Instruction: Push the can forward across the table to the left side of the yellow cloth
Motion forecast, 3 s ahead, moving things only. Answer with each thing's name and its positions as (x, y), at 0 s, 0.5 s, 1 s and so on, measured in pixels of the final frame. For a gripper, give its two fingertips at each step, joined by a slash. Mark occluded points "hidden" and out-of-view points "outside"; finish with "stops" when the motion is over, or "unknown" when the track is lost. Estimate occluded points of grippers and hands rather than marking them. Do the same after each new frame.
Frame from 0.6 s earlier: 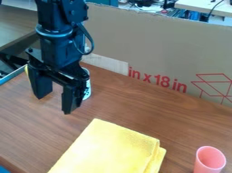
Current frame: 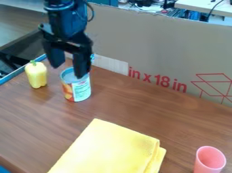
tin can: (76, 84) (76, 84) (76, 84) (69, 92) (56, 108) (38, 132) (32, 141)
black robot gripper: (58, 66)/(81, 77) (72, 55)/(92, 62) (76, 54)/(94, 60) (70, 77)/(88, 83) (58, 97)/(77, 104) (39, 113)/(61, 121) (34, 123)/(57, 131)

